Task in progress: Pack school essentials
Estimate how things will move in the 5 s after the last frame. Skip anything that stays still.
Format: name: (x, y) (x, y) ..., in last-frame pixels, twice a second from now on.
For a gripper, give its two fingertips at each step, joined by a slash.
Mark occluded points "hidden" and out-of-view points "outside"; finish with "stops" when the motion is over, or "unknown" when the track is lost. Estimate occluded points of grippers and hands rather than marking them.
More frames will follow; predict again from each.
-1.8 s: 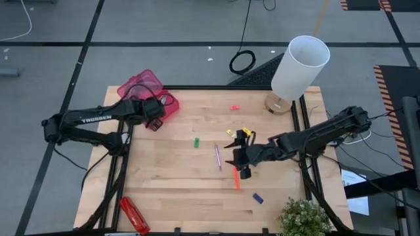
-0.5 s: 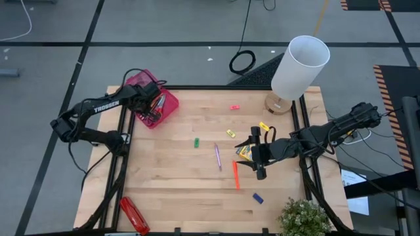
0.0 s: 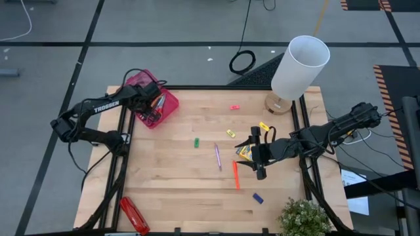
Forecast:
robot's left gripper: (142, 108)/(146, 112) (160, 108)/(163, 110) (179, 115)/(181, 118) (180, 117)/(181, 121) (180, 117)/(182, 120) (181, 119)/(183, 122) (182, 121)/(183, 124) (185, 129)/(187, 135) (190, 139)/(191, 148) (203, 147)/(202, 157) (212, 151)/(210, 160)
robot's right gripper: (237, 161)/(236, 147) (237, 160)/(236, 147) (222, 160)/(223, 148) (216, 159)/(219, 149) (217, 164)/(222, 155) (217, 166)/(221, 157) (220, 164)/(220, 162) (220, 164)/(221, 162) (220, 162)/(221, 160) (226, 157)/(226, 156) (226, 157)/(226, 155)

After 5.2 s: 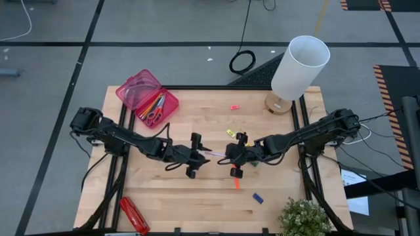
purple pen: (218, 155) (216, 154) (216, 154) (216, 154) (216, 154) (212, 150) (197, 134) (173, 109) (161, 102) (156, 105) (156, 106)
robot's left gripper: (212, 151)/(210, 161) (211, 151)/(210, 159) (210, 150)/(209, 155) (210, 152)/(210, 154) (210, 152)/(210, 155) (208, 151)/(208, 153) (195, 135)/(195, 137) (172, 111)/(173, 113) (155, 98)/(156, 100) stops
robot's right gripper: (225, 157)/(226, 155) (223, 157)/(223, 155) (223, 157)/(223, 155) (223, 157)/(223, 155) (223, 160)/(224, 155) (226, 162)/(228, 150) (239, 159)/(241, 147) stops

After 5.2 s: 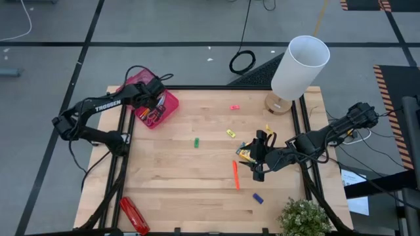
orange pen: (236, 175) (236, 175) (236, 175) (236, 175) (236, 175) (236, 175) (235, 176) (234, 177) (236, 173) (231, 167) (224, 159)
robot's left gripper: (151, 100)/(153, 101) (150, 100)/(152, 102) (151, 100)/(153, 102) (170, 107)/(172, 109) (179, 119)/(181, 121) (181, 121)/(182, 123) (183, 120)/(184, 123) (183, 121)/(185, 124) (186, 124)/(187, 127) (193, 136)/(194, 142) (207, 142)/(207, 156)
robot's right gripper: (240, 161)/(241, 149) (240, 161)/(241, 149) (240, 161)/(241, 149) (241, 166)/(242, 154) (237, 172)/(238, 162) (238, 184)/(240, 174) (235, 184)/(239, 174) (238, 180)/(239, 176) (239, 176)/(240, 174) (233, 167)/(234, 166) (227, 161)/(227, 160)

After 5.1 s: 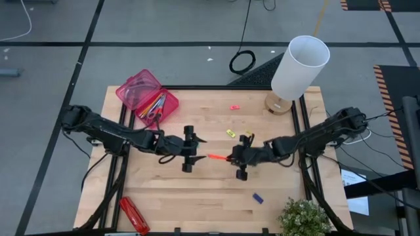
orange pen: (222, 158) (221, 155) (220, 153) (219, 153) (219, 153) (219, 153) (219, 153) (219, 153) (219, 152) (217, 145) (196, 115)
robot's left gripper: (207, 142)/(207, 156) (213, 143)/(212, 156) (213, 143)/(212, 155) (213, 147)/(212, 153) (213, 150)/(212, 155) (214, 150)/(213, 155) (213, 152)/(213, 153) (214, 152)/(213, 154) (213, 152)/(213, 154) (211, 144)/(211, 146) (191, 115)/(192, 117)
robot's right gripper: (227, 160)/(227, 158) (224, 154)/(224, 152) (224, 155)/(224, 153) (223, 155)/(223, 154) (223, 155)/(223, 154) (223, 155)/(223, 154) (223, 156)/(223, 154) (223, 155)/(223, 152) (226, 153)/(228, 142) (240, 156)/(240, 144) (242, 156)/(242, 144)

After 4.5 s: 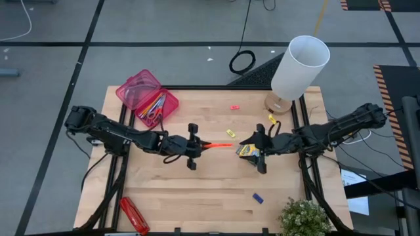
orange pen: (217, 145) (196, 115) (164, 98) (160, 100) (157, 102) (153, 104) stops
robot's left gripper: (211, 144)/(211, 146) (191, 115)/(192, 117) (163, 100)/(164, 101) (151, 96)/(152, 98) (149, 100)/(150, 101) (151, 102)/(152, 104) (150, 103)/(152, 104) (144, 102)/(149, 106) (154, 105)/(160, 109) (166, 113)/(171, 119) (173, 114)/(178, 120)

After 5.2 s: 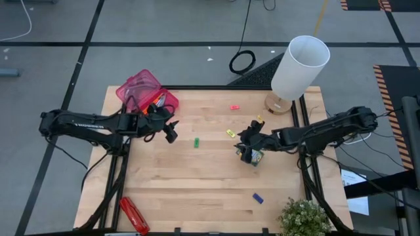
yellow eraser: (231, 133) (231, 133) (231, 133) (231, 133) (231, 133) (231, 133) (230, 133) (228, 134) (222, 140) (218, 145) (217, 144)
robot's left gripper: (175, 115)/(179, 121) (177, 115)/(181, 121) (179, 112)/(182, 119) (179, 112)/(183, 118) (179, 112)/(183, 118) (179, 112)/(183, 118) (180, 112)/(183, 118) (180, 112)/(183, 118) (198, 127)/(199, 136) (213, 138)/(212, 150) (215, 138)/(214, 148)
robot's right gripper: (234, 145)/(237, 135) (228, 139)/(231, 129) (228, 134)/(233, 126) (229, 134)/(233, 129) (229, 135)/(232, 130) (230, 135)/(232, 132) (230, 135)/(231, 132) (229, 135)/(230, 133) (221, 142)/(222, 139) (218, 146)/(218, 143) (217, 145)/(217, 142)

